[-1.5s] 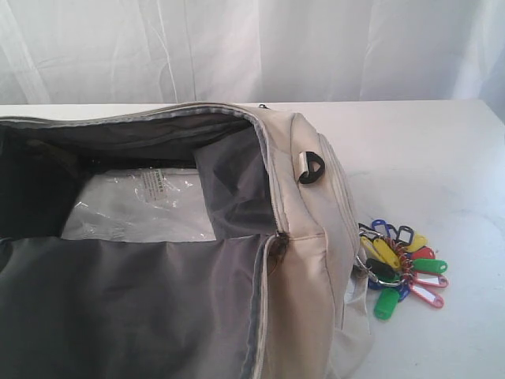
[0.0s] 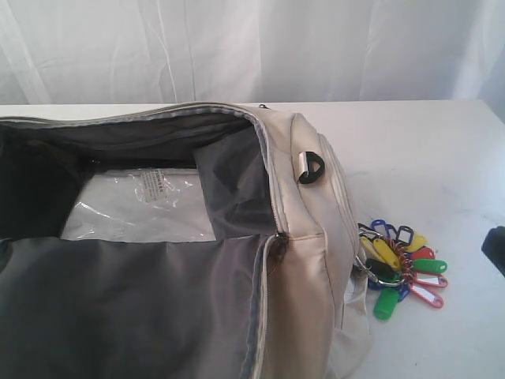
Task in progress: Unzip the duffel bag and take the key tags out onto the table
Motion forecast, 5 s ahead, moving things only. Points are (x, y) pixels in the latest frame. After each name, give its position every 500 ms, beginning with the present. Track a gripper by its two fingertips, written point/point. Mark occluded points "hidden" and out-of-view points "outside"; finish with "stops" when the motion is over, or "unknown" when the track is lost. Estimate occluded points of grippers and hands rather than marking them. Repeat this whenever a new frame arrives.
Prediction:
robot's right gripper: (491, 238)/(491, 237) (490, 254)/(490, 254) stops

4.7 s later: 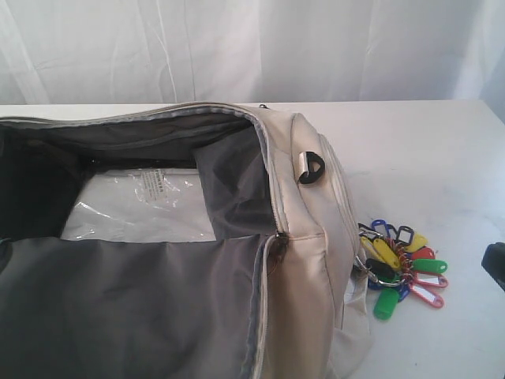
robot's right gripper: (490, 255)/(490, 255) (490, 255)/(490, 255) (491, 255)/(491, 255) outside outside outside outside outside stops

